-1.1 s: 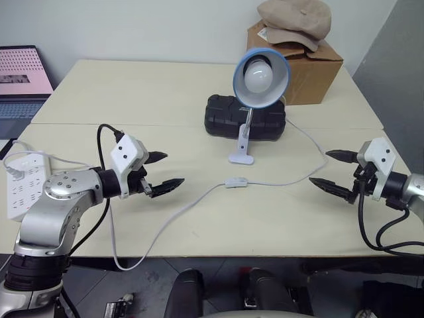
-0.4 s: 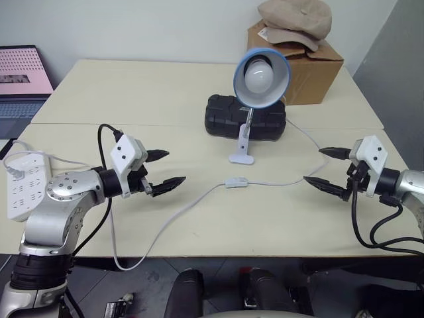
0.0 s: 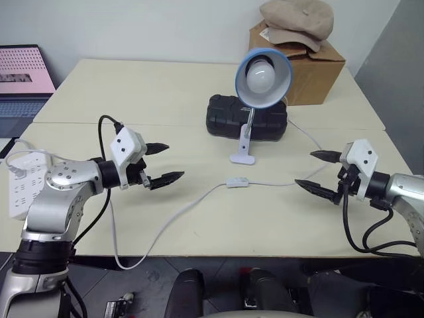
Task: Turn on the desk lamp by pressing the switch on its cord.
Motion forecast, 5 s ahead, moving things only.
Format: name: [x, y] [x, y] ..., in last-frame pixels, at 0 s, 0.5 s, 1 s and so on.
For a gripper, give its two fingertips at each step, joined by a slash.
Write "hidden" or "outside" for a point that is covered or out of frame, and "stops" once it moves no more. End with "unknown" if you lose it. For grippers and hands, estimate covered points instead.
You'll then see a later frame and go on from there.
white inline cord switch: [237, 182] [237, 182] [237, 182] [238, 185] [242, 186] [247, 173] [252, 161] [256, 155] [258, 159] stops
left gripper: [170, 146]/[185, 172] [214, 161]/[223, 183] [228, 174]/[235, 192] [233, 180]/[238, 193] [237, 182]/[240, 191] [241, 170]/[246, 179] [246, 159]/[251, 168] [249, 152]/[255, 163] [251, 156]/[257, 166] [250, 158]/[256, 169] [250, 158]/[256, 170]
right gripper: [309, 153]/[295, 180] [297, 171]/[281, 194] [290, 184]/[270, 207] [295, 183]/[274, 207] [295, 179]/[275, 202] [277, 168]/[268, 190] [260, 156]/[260, 177] [248, 148]/[254, 168] [251, 148]/[256, 168] [251, 148]/[256, 169] [252, 158]/[255, 168]

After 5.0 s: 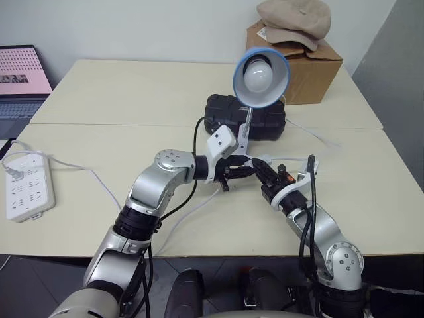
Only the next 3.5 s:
white inline cord switch: [258, 162] [258, 161] [259, 159] [258, 159] [258, 159] [258, 159] [257, 161] [251, 174]
left gripper: [250, 158]/[256, 170] [251, 158]/[257, 169] [252, 156]/[259, 168] [252, 156]/[258, 168] [252, 157]/[257, 168] [251, 157]/[257, 168] [250, 157]/[257, 169] [248, 164]/[254, 179]
right gripper: [252, 158]/[255, 168] [253, 156]/[256, 165] [256, 153]/[259, 163] [254, 155]/[257, 166] [255, 159]/[257, 166] [257, 158]/[260, 169] [270, 161]/[272, 181] [291, 172]/[273, 196]

